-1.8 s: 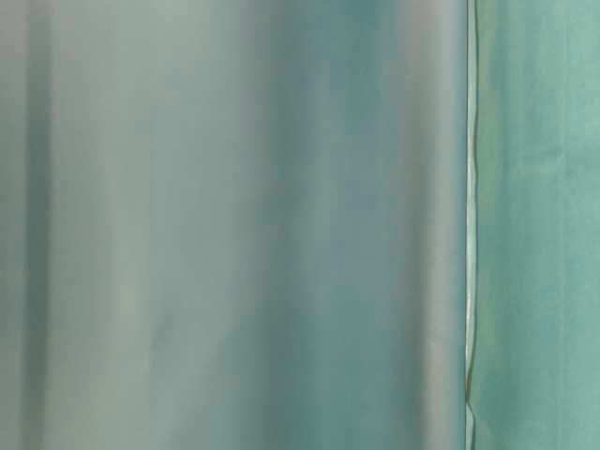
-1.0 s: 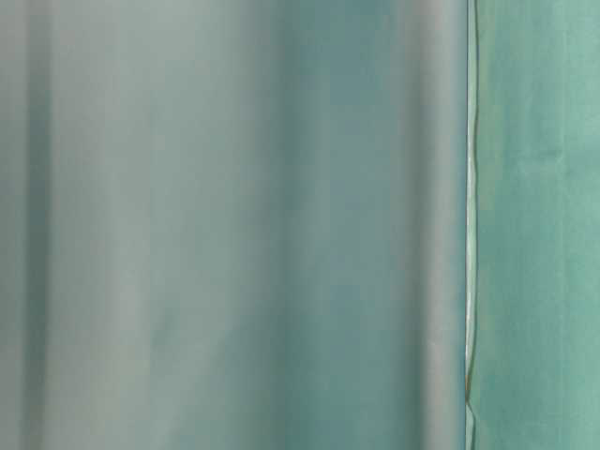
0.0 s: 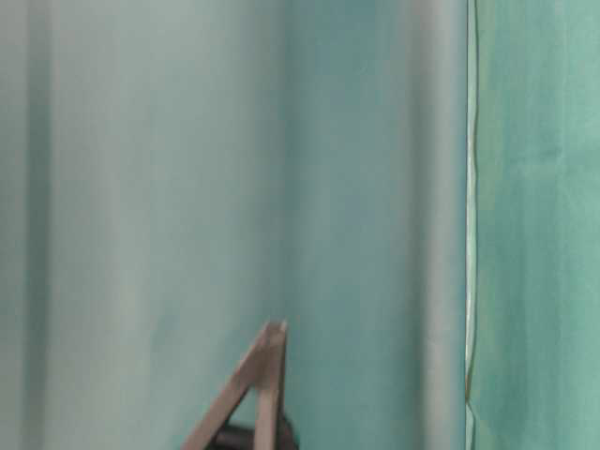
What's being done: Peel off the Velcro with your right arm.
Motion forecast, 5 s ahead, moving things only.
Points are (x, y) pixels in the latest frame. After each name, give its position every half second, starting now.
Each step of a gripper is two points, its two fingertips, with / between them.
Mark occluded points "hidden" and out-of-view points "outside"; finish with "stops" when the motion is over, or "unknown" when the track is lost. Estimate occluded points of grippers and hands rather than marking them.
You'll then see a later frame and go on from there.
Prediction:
black Velcro strap bundle: hidden hidden hidden hidden hidden hidden hidden hidden hidden (394, 203) (365, 225)
left gripper: (278, 323)/(276, 324) (329, 222)/(325, 223) (388, 216)/(381, 213) (508, 239)/(470, 237) (559, 240)/(542, 234) (598, 239)/(598, 230) (598, 235)/(598, 229) (598, 230)/(598, 228) (559, 228)/(558, 227) (458, 229)/(453, 226) (384, 243)/(386, 243)

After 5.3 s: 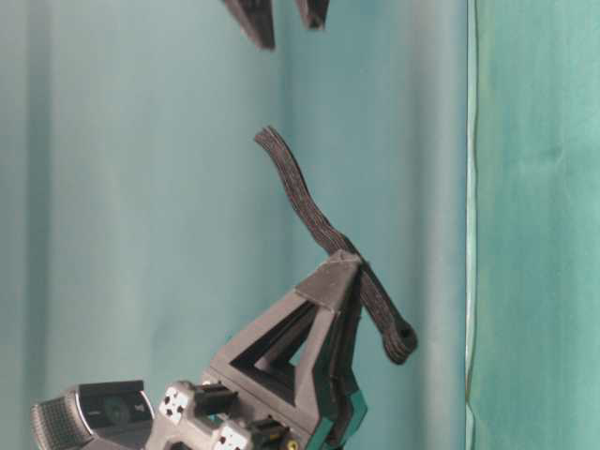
black Velcro strap bundle: (337, 246) (331, 253) (331, 253) (331, 254) (332, 255) stops
left gripper: (351, 256)/(359, 261) (340, 261)/(350, 265) stops
right gripper: (268, 48)/(316, 27) (263, 89)/(315, 78) (261, 115)/(313, 107) (264, 135)/(317, 130) (268, 145)/(320, 141) (272, 153)/(323, 149) (276, 154)/(319, 151) (280, 155)/(315, 152) (285, 154)/(316, 151) (291, 150)/(323, 147) (298, 147)/(329, 142)

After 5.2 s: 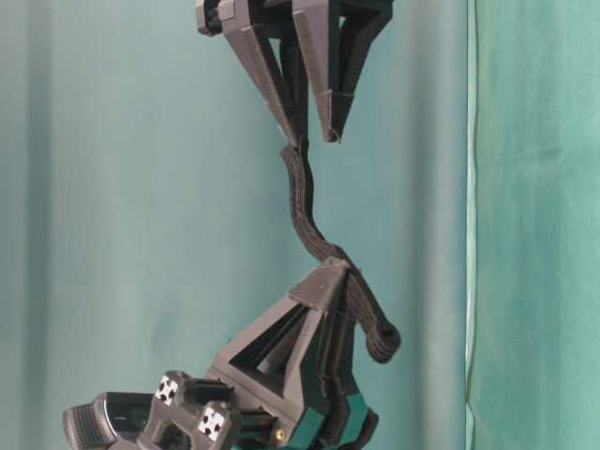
black Velcro strap bundle: (336, 255) (336, 255) (335, 255) (335, 256) (332, 255) (329, 254) (333, 257) (337, 261) (342, 262) (349, 264) (353, 268)
right gripper: (300, 145)/(332, 141) (301, 145)/(331, 141) (307, 150)/(330, 146) (314, 154)/(328, 152) (320, 174)/(330, 172) (333, 212)/(343, 211) (359, 248)/(369, 247) (395, 275)/(406, 273) (436, 284)/(446, 281) (463, 287)/(473, 283) (492, 295)/(503, 290)

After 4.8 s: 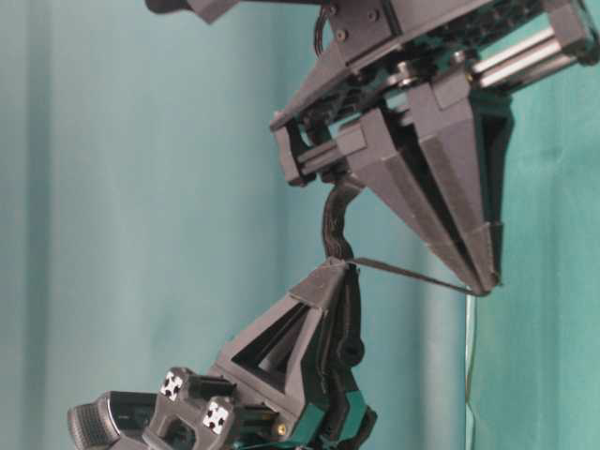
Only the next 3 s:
black Velcro strap bundle: (352, 267) (354, 269) (354, 269) (353, 265) (340, 276) (320, 307) (326, 319)
left gripper: (339, 261)/(351, 265) (336, 260)/(347, 265) (334, 259)/(345, 264) (335, 262)/(346, 267) (328, 289)/(338, 293) (311, 331)/(321, 336) (313, 342)/(322, 347)
right gripper: (479, 292)/(489, 288) (511, 298)/(522, 293) (520, 296)/(531, 291) (500, 279)/(538, 264) (470, 237)/(551, 208) (442, 190)/(516, 162) (419, 175)/(487, 149)

